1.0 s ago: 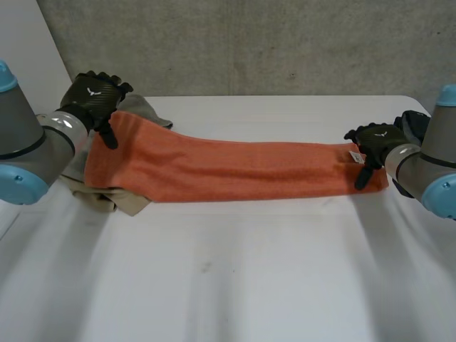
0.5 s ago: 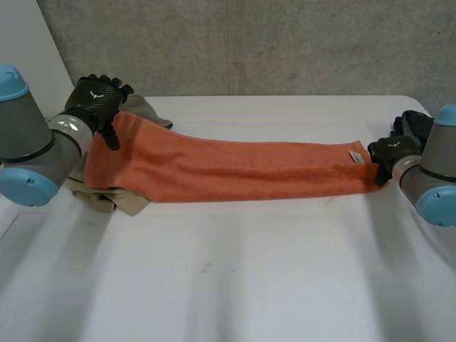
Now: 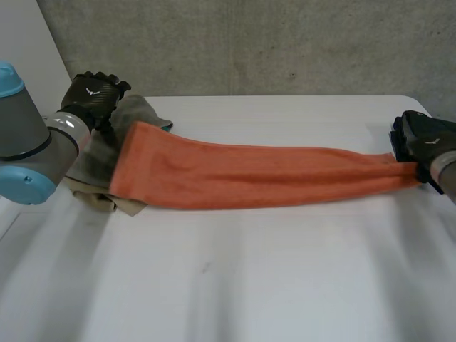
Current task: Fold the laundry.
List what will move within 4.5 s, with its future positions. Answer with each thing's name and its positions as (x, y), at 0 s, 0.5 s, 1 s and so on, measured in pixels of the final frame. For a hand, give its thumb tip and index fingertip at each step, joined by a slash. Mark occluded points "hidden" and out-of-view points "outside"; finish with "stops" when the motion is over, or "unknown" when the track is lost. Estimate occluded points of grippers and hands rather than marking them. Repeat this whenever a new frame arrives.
orange towel: (253, 174) (284, 180) (281, 180) (279, 180) (277, 179) (273, 176) (265, 178) (252, 183) (240, 187) (271, 197)
gray towel: (108, 139) (108, 139) (86, 129) (64, 119) (52, 116) (53, 123) (52, 125) (51, 124) stops
tan cloth: (116, 181) (116, 181) (103, 174) (90, 167) (82, 164) (82, 166) stops
teal cloth: (141, 144) (141, 144) (119, 135) (98, 126) (87, 123) (91, 129) hidden hidden hidden hidden
left black robot hand: (114, 143)/(129, 88) (118, 150)/(133, 96) (94, 141)/(107, 94) (69, 133)/(82, 92) (59, 131)/(72, 89) (71, 139)/(88, 83) (98, 152)/(118, 95) (136, 170)/(157, 117) (175, 187)/(196, 140) (161, 172)/(179, 117)
right black robot hand: (420, 179)/(413, 155) (452, 175)/(447, 153) (439, 175)/(432, 154) (425, 176)/(417, 155) (390, 164)/(380, 142) (324, 134)/(309, 108) (299, 143)/(284, 111) (300, 177)/(288, 138) (301, 212)/(293, 165) (323, 206)/(309, 144)

